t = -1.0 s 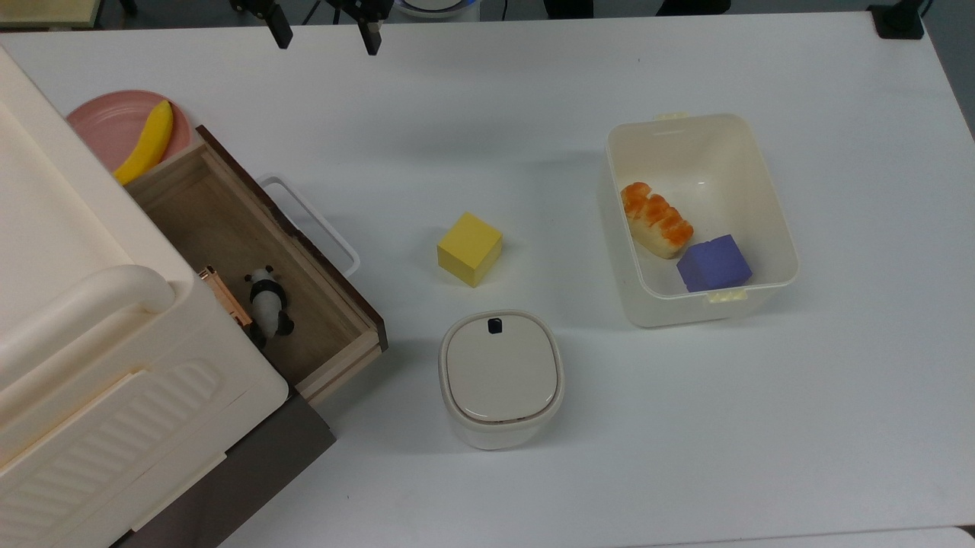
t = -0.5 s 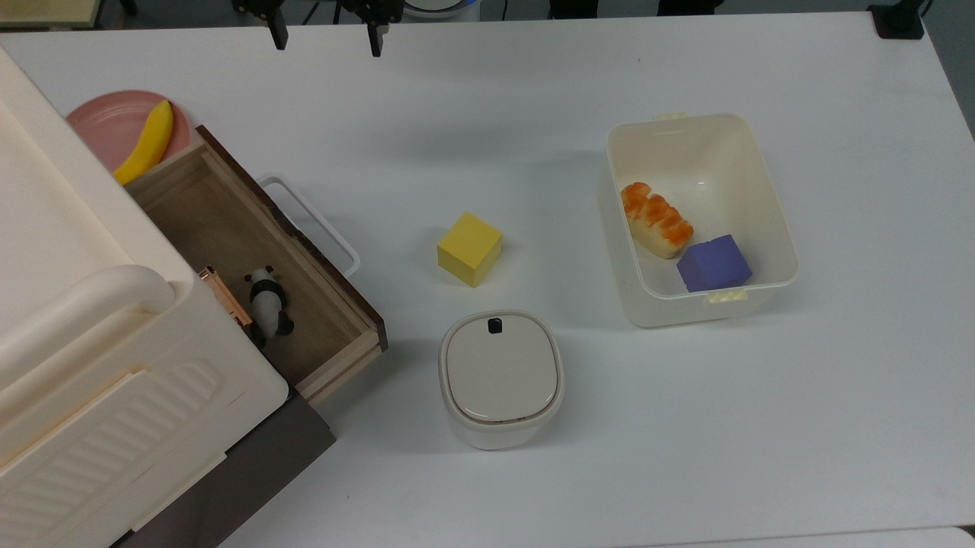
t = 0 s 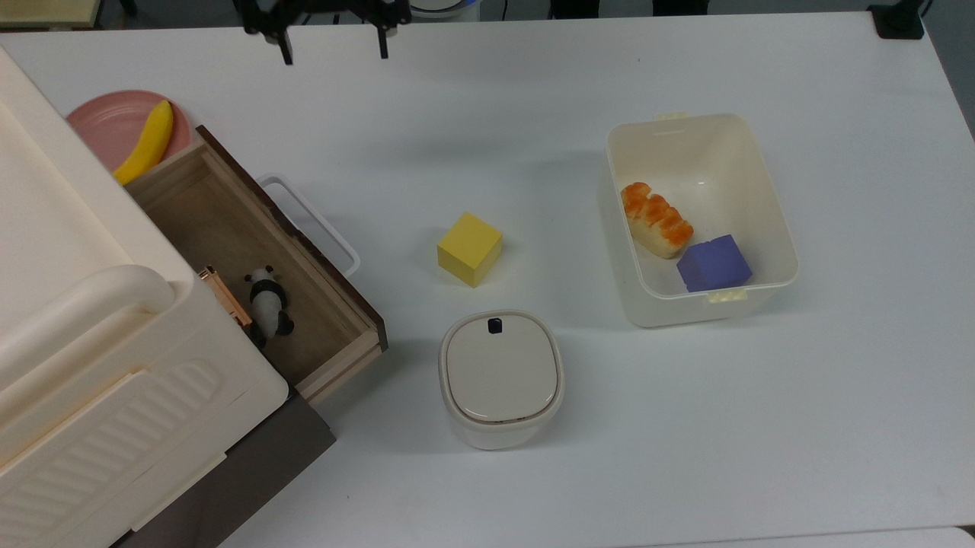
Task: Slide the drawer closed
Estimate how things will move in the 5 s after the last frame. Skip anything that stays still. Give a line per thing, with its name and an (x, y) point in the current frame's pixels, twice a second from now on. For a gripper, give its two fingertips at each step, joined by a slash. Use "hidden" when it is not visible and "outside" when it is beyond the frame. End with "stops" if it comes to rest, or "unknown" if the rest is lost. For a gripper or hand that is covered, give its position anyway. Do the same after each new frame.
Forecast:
wooden drawer with white handle: (251, 266) (251, 266) (251, 266) (251, 266) (251, 266) (243, 272) (217, 288) (194, 302) (175, 316) stops
gripper: (295, 61)/(381, 55) (352, 106)/(406, 97) (397, 142)/(397, 142) (412, 210)/(412, 211) (400, 239)/(400, 239) (356, 253)/(357, 253) (310, 254)/(310, 254) (280, 263)/(281, 264) (254, 271)/(255, 271) (246, 271)/(247, 271) (320, 239)/(351, 260)

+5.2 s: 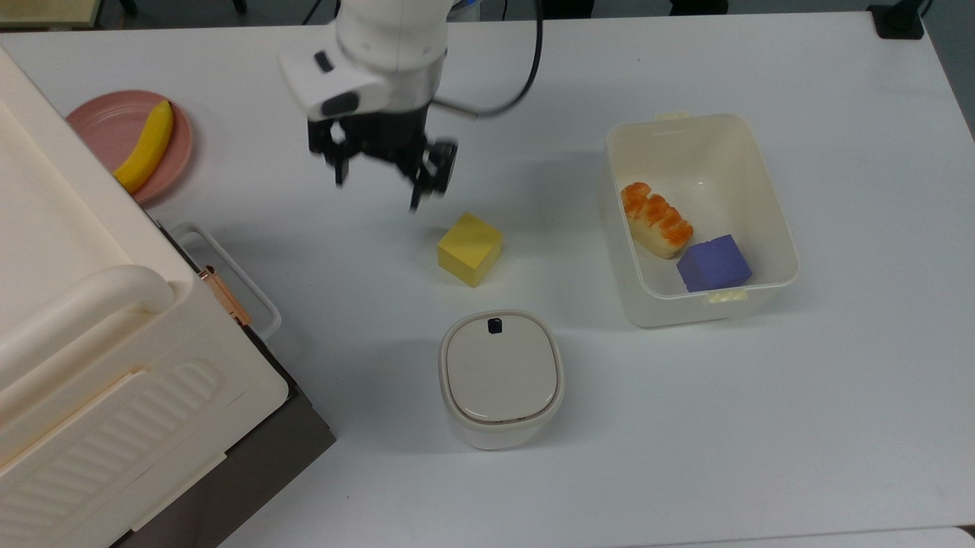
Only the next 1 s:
gripper: (345, 184)/(411, 206) (299, 70)/(385, 84) (300, 62)/(387, 76)

